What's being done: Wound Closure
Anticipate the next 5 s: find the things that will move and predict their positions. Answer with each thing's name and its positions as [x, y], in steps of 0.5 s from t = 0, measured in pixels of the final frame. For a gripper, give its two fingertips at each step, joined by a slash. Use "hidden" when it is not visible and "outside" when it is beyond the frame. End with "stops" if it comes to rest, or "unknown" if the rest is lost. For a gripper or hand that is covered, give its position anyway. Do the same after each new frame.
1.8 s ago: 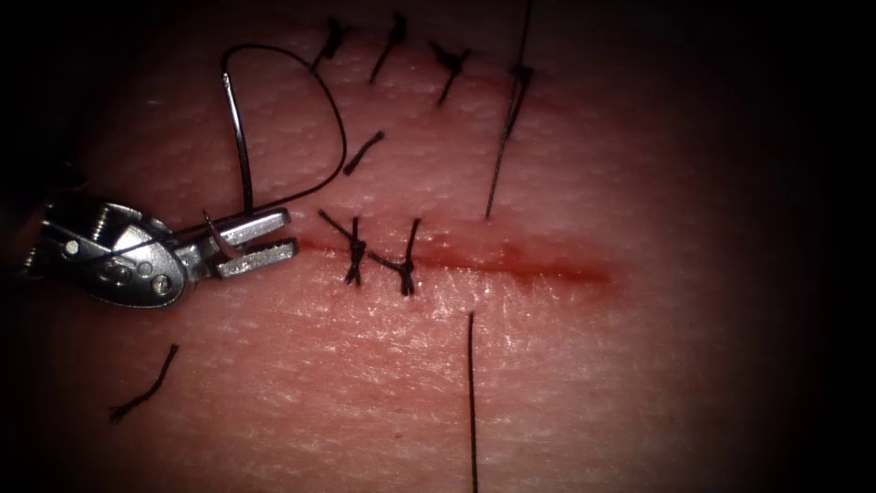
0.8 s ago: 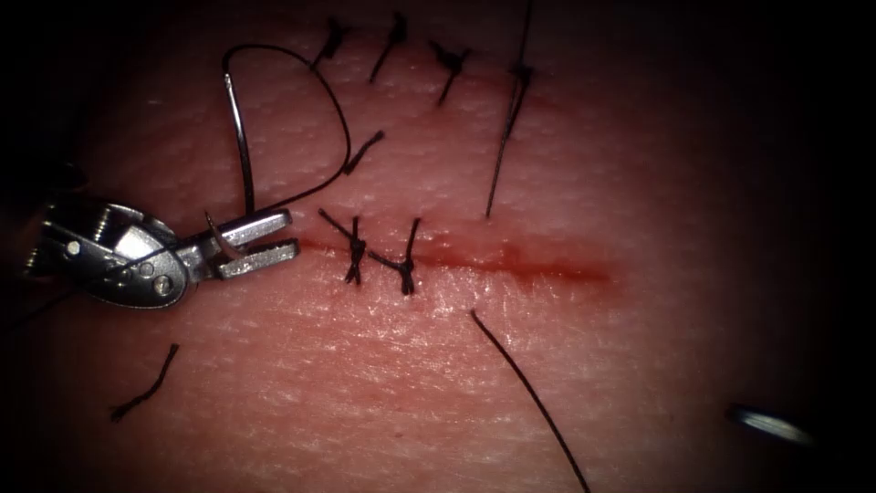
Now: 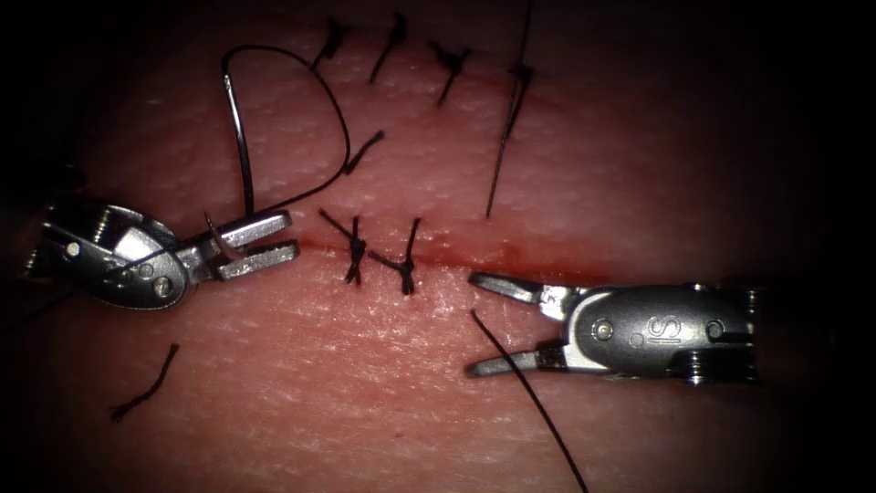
black suture thread: [475, 316] [475, 316] [476, 315] [474, 322] [472, 330] [471, 333] [470, 334] [470, 325] [473, 317] stops
right gripper: [469, 278]/[465, 371] [451, 281]/[451, 369] [457, 293]/[457, 336] [452, 329]/[452, 346] [447, 409]/[447, 425] outside outside outside [609, 403]/[619, 491] outside outside

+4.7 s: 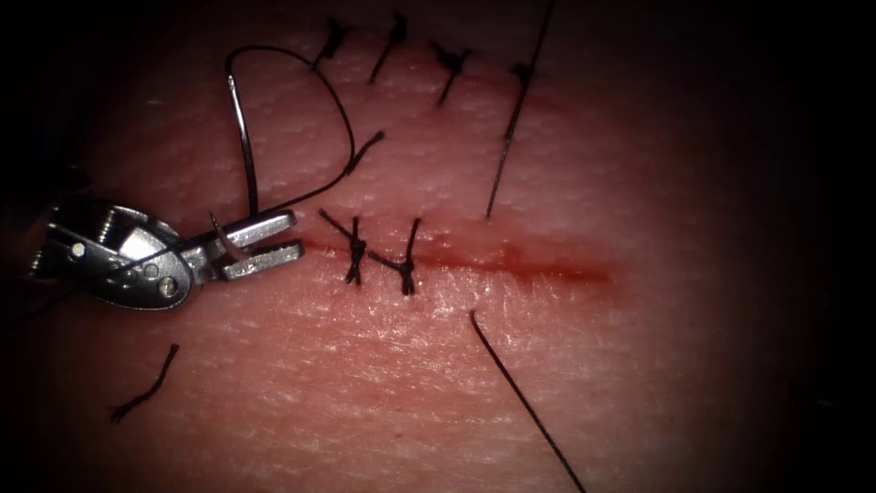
black suture thread: [474, 318] [474, 318] [474, 318] [474, 318] [472, 320] [469, 324] [467, 328] [466, 332] [468, 335] stops
right gripper: outside [546, 288]/[543, 385] [482, 280]/[479, 372] [446, 287]/[446, 343] [450, 301]/[451, 332] [450, 313]/[451, 335] [443, 331]/[444, 350] [434, 377]/[436, 393] [428, 426]/[430, 442] outside outside

